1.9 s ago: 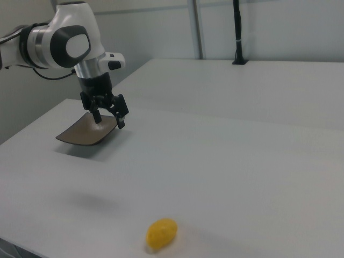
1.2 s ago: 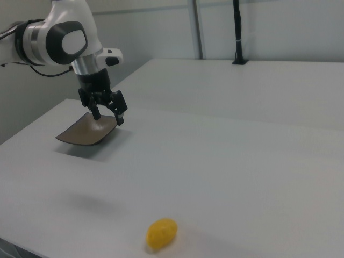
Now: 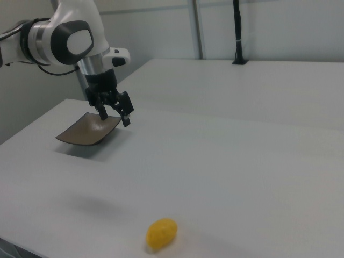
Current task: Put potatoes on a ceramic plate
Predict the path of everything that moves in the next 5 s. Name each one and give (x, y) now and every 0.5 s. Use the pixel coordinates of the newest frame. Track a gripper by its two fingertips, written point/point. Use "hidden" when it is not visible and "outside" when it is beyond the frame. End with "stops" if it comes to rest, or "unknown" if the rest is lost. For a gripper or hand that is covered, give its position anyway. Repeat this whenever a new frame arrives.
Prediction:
yellow potato: (162, 234) (162, 234) (162, 234) (162, 234) (162, 234) (162, 234) (162, 234) (162, 234) (163, 235) (163, 234) (165, 209)
gripper: (126, 126)/(106, 120) (137, 140)/(118, 133) (154, 158)/(135, 149) (167, 176)/(150, 164) (168, 191)/(154, 175) (168, 211)/(153, 194) (168, 222)/(152, 205) (170, 232)/(153, 215) (173, 245)/(156, 227) (171, 245)/(159, 232) (175, 236)/(163, 224)

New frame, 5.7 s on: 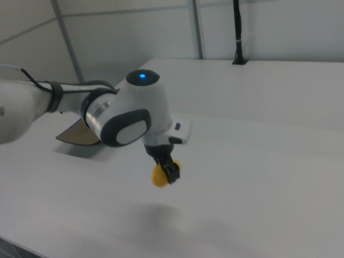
yellow potato: (166, 173) (124, 133) (93, 104) (92, 113) (92, 122) (91, 129) (90, 131) (89, 132) stops
gripper: (172, 182)/(162, 169) (132, 130)/(124, 117) (94, 110)/(88, 97) (91, 123)/(85, 111) (93, 131)/(85, 116) (94, 117)/(84, 101) (86, 124)/(73, 113) (88, 141)/(70, 136) (116, 135)/(96, 129) (122, 133)/(102, 127) (124, 134)/(104, 128)

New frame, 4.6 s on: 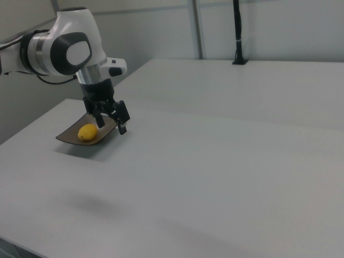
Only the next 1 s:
gripper: (123, 133)/(103, 127) (124, 134)/(104, 127) (135, 134)/(115, 126)

